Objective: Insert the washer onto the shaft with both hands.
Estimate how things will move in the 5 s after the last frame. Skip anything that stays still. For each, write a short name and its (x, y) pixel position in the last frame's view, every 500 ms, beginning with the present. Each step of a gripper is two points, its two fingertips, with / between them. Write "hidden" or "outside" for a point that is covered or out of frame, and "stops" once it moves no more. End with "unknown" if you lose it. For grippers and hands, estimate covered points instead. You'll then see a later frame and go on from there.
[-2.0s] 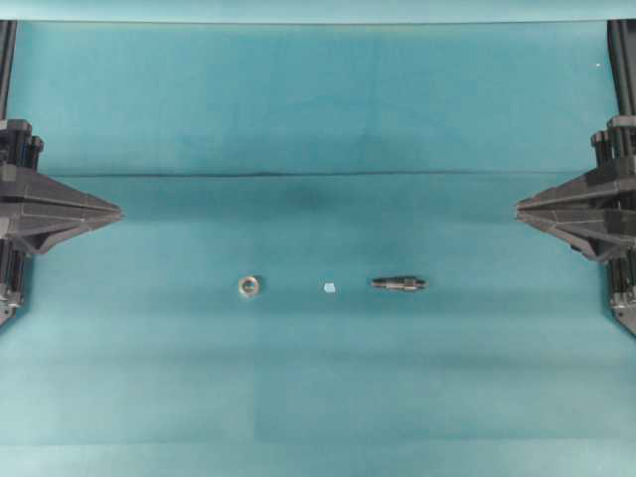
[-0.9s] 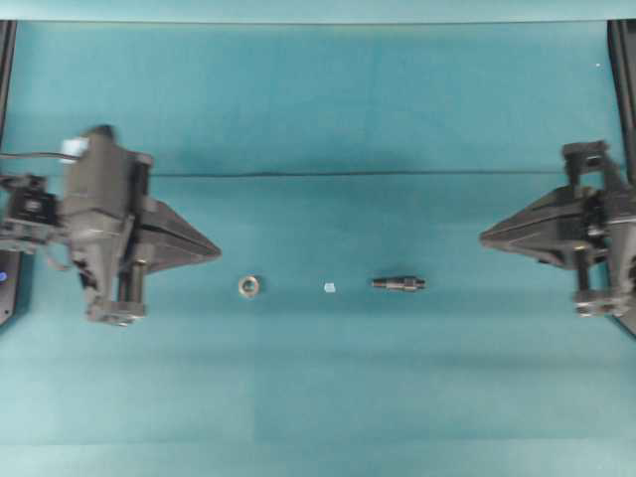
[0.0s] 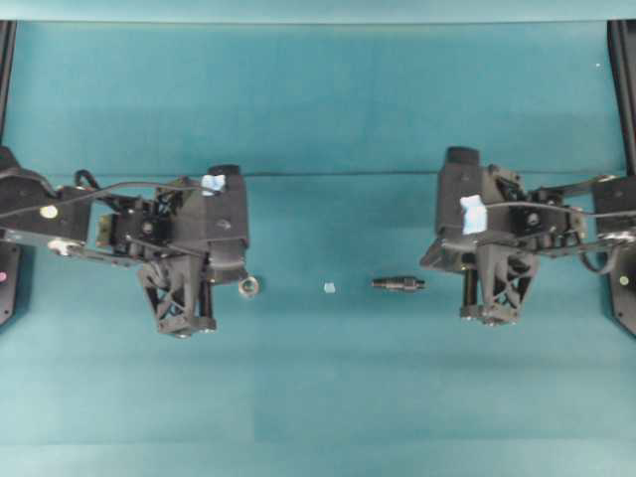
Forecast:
left gripper: (246, 271)/(246, 275) (248, 270)/(246, 277) (252, 265)/(249, 294) (257, 260)/(252, 312) (256, 262)/(251, 316) (255, 265)/(250, 318) (255, 266)/(250, 317) (255, 265)/(251, 314) (255, 264)/(251, 310) (254, 267)/(251, 306) (253, 272)/(250, 300)
right gripper: (420, 260)/(420, 264) (414, 264)/(414, 270) (409, 258)/(410, 286) (404, 252)/(406, 301) (403, 254)/(405, 307) (402, 259)/(405, 311) (402, 261)/(406, 311) (403, 261)/(407, 310) (403, 260)/(407, 309) (403, 264)/(407, 305) (403, 270)/(406, 298)

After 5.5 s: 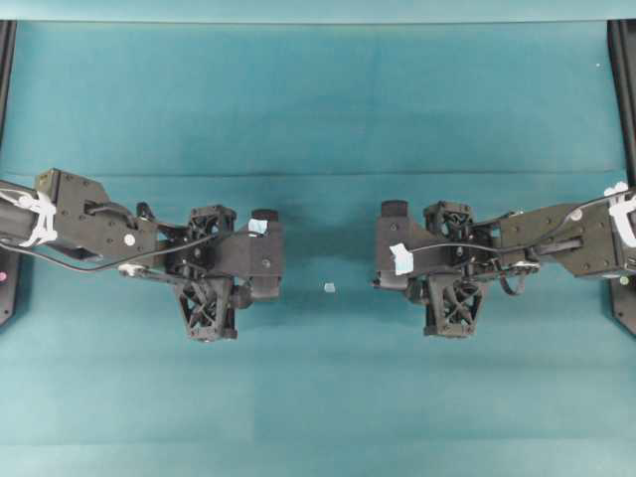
silver metal washer: (248, 286) (248, 286) hidden (280, 253) (289, 248) (303, 244) (311, 246) (314, 249) (318, 251) (326, 253) (334, 256)
dark metal shaft: (399, 284) (399, 284) (388, 273) (382, 261) (375, 256) (362, 255) (353, 257) (346, 260) stops
left gripper: (251, 277)/(249, 295) (251, 277)/(249, 295) (264, 268)/(262, 289) (282, 246)/(281, 269) (295, 236)/(296, 260) (308, 232)/(309, 257) (316, 234)/(318, 259) (319, 236)/(320, 262) (323, 238)/(324, 263) (332, 240)/(333, 265) (338, 243)/(339, 268)
right gripper: (403, 276)/(405, 292) (403, 276)/(405, 292) (394, 266)/(395, 282) (388, 252)/(387, 270) (381, 247)/(380, 267) (366, 246)/(365, 267) (357, 248)/(356, 269) (350, 252)/(349, 273) (347, 249)/(346, 272) stops

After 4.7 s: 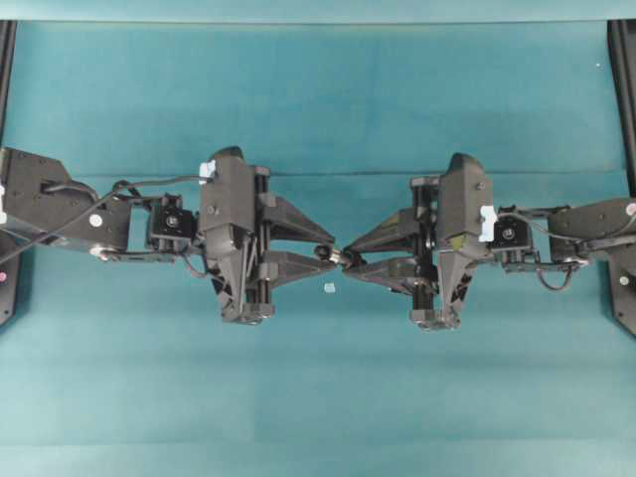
silver metal washer: (329, 254) (336, 257) (340, 259) stops
left gripper: (335, 241)/(336, 265) (340, 244)/(341, 269) (343, 246)/(344, 270) (346, 247)/(346, 271) (346, 245)/(347, 274) (344, 235)/(348, 289) (334, 234)/(338, 288) (324, 234)/(327, 287) (318, 234)/(320, 287) (310, 234)/(311, 287) (307, 234)/(308, 287)

